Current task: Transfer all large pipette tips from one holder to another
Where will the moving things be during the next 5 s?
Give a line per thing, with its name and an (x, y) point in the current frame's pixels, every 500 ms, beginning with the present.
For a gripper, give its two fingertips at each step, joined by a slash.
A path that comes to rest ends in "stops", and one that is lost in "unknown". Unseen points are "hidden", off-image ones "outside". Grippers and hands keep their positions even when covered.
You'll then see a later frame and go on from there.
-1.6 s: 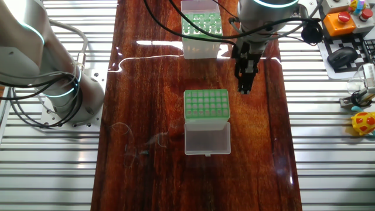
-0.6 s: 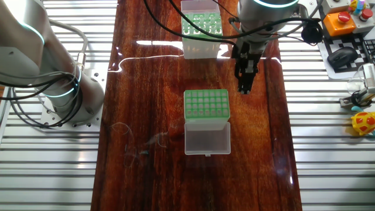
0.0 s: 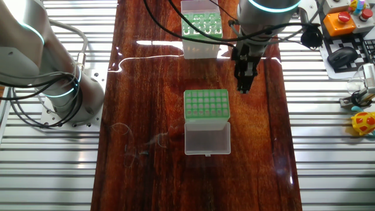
gripper: (238, 61)/(240, 89) (238, 71)/(239, 82) (239, 77)/(239, 77) (238, 77)/(238, 77) (235, 76)/(235, 76) (235, 64)/(235, 64) (235, 61)/(235, 61) (235, 59)/(235, 59) (232, 41)/(232, 41) (231, 40)/(231, 40) (231, 29)/(231, 31)

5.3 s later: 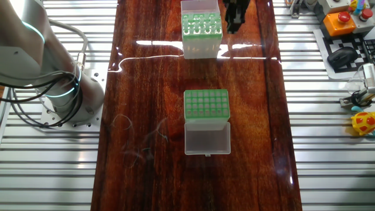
large clear pipette tip: (217, 36) (217, 36) (217, 36) (217, 36) (217, 36) (217, 36) (217, 35) (218, 33) (218, 27) (219, 24) (221, 16)
gripper: (229, 21)/(229, 31) (229, 17)/(228, 28) (227, 18)/(226, 29) (222, 19)/(222, 30) (220, 19)/(220, 29) (219, 22)/(219, 27) (219, 22)/(219, 27) (219, 19)/(220, 22) (221, 13)/(221, 16) (222, 10)/(223, 12) (224, 2)/(225, 5)

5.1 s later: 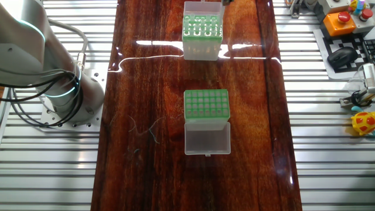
large clear pipette tip: (221, 15) (224, 5) (222, 4) (221, 12) (219, 27) (219, 31) (212, 56) (209, 63) (206, 76) (199, 90) (196, 93)
gripper: (225, 0)/(225, 3) outside outside outside (221, 13)/(223, 16) (221, 20)/(223, 23) (212, 43)/(213, 46) (214, 44)/(215, 47) (207, 68)/(209, 71) (197, 77)/(199, 81) (197, 77)/(199, 80)

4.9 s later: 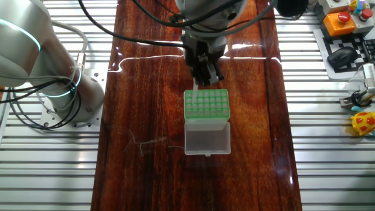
large clear pipette tip: (195, 92) (198, 96) (195, 99) (194, 101) (194, 104) (194, 106) (195, 108) (195, 113) stops
gripper: (197, 77)/(199, 81) (200, 81)/(201, 84) (197, 83)/(199, 87) (194, 85)/(196, 88) (195, 88)/(196, 91) (199, 91)/(200, 94) (201, 91)/(203, 94) (202, 89)/(205, 95) (204, 85)/(205, 88) (208, 74)/(208, 74) (210, 66)/(210, 66)

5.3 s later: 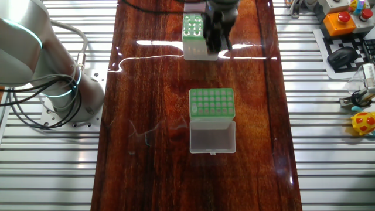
large clear pipette tip: hidden hidden hidden (217, 30) (217, 30) (217, 30) (217, 29) (217, 27) (218, 24) (218, 17) (219, 9)
gripper: (211, 51)/(211, 51) (211, 42)/(211, 42) (212, 25)/(212, 25) (211, 21)/(211, 21) (219, 13)/(221, 18) (222, 14)/(223, 19) (218, 16)/(220, 21) (218, 16)/(220, 20) (219, 9)/(220, 12) (221, 2)/(222, 4) outside

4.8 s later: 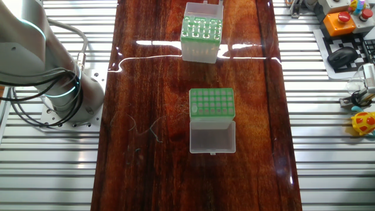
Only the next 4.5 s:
large clear pipette tip: (220, 10) (218, 7) (218, 6) (219, 10) (220, 18) (220, 29) (218, 47) (217, 64) (207, 79) (195, 93)
gripper: outside outside outside outside (222, 6)/(224, 8) (223, 26)/(225, 29) (223, 43)/(225, 46) (216, 53)/(218, 56) (206, 64)/(208, 67) (193, 77)/(194, 81)

